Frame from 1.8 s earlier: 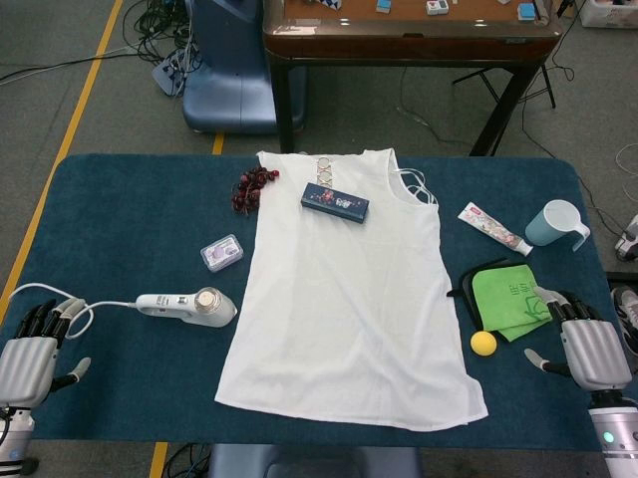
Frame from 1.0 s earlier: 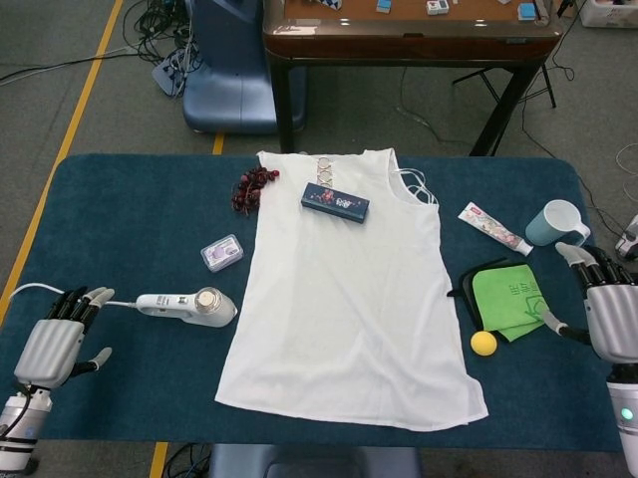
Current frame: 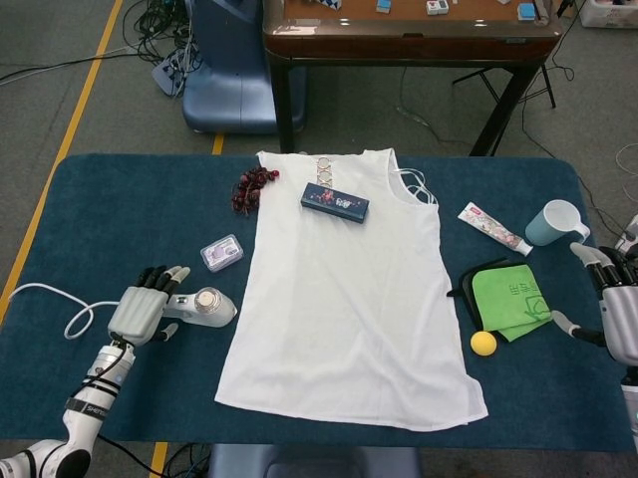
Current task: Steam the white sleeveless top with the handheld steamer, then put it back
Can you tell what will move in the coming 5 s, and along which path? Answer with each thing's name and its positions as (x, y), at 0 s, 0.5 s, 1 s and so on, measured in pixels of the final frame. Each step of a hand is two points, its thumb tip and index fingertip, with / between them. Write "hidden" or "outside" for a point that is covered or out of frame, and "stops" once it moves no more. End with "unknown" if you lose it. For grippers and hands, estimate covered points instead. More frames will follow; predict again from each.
white handheld steamer: (190, 307) (190, 307) (189, 301) (189, 301) (190, 301) (191, 301) (190, 297) (191, 295) (205, 298) (242, 300) (258, 301)
left robot hand: (176, 325)/(188, 269) (179, 313)/(190, 256) (173, 301)/(183, 246) (177, 301)/(186, 261) (179, 302)/(187, 275) (179, 301)/(186, 278) (177, 299)/(182, 275) (177, 299)/(181, 274) (190, 302)/(195, 276) (225, 301)/(231, 277) (243, 302)/(250, 279)
right robot hand: (552, 312)/(571, 245) (556, 315)/(576, 247) (557, 316)/(578, 248) (560, 318)/(581, 251) (562, 320)/(584, 253) (561, 321)/(582, 254) (552, 323)/(571, 257) (525, 328)/(532, 263) (478, 341)/(466, 279) (408, 357)/(385, 323) (404, 370)/(383, 338)

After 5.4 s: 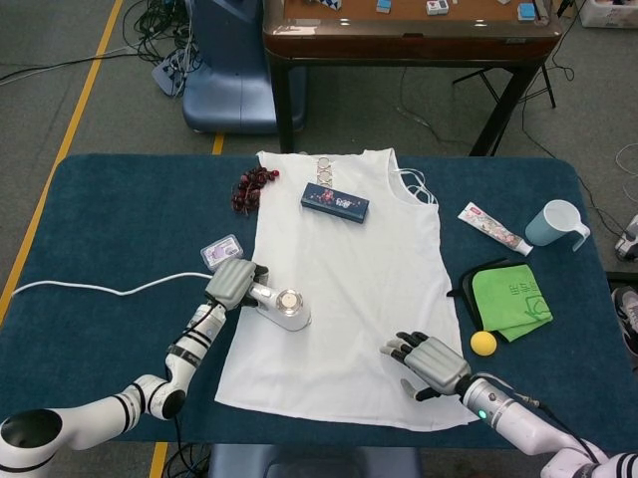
white handheld steamer: (270, 303) (285, 302) (289, 303) (282, 307) (289, 307) (307, 306) (294, 301) (285, 312) (280, 322) (282, 308) (286, 297)
left robot hand: (257, 303)/(264, 281) (273, 304)/(280, 282) (278, 306)/(286, 284) (271, 309)/(280, 288) (278, 309)/(287, 288) (296, 308)/(305, 286) (284, 303)/(292, 282) (274, 314)/(284, 293) (268, 323)/(279, 302) (273, 306)/(283, 286) (275, 298)/(285, 277)
right robot hand: (402, 379)/(381, 350) (403, 383)/(382, 353) (404, 385)/(383, 355) (404, 387)/(384, 356) (406, 388)/(385, 358) stops

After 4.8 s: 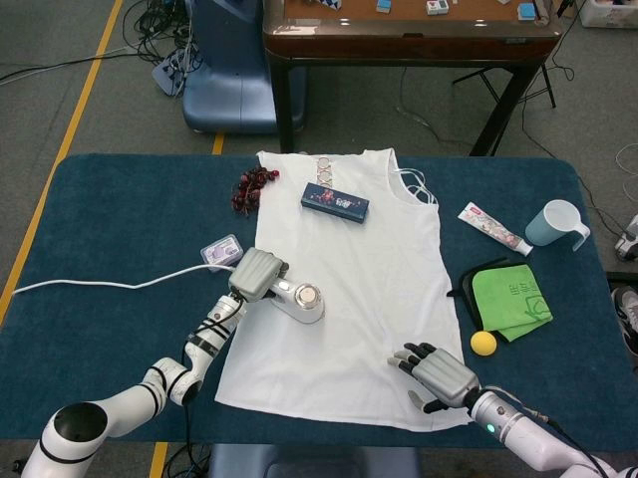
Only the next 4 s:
white handheld steamer: (285, 296) (286, 300) (285, 321) (280, 337) (259, 329) (216, 298) (180, 289) (175, 297) (176, 299)
left robot hand: (275, 296)/(284, 275) (275, 301)/(285, 280) (274, 321)/(285, 300) (268, 336)/(281, 316) (246, 330)/(258, 308) (202, 303)/(209, 279) (168, 296)/(173, 272) (162, 304)/(174, 266) (162, 308)/(181, 249)
right robot hand: (409, 391)/(388, 361) (408, 392)/(387, 361) (408, 394)/(387, 363) (406, 395)/(385, 364) (403, 391)/(383, 347) (406, 372)/(392, 308) (423, 354)/(414, 285) (433, 351)/(426, 282) (436, 350)/(430, 280)

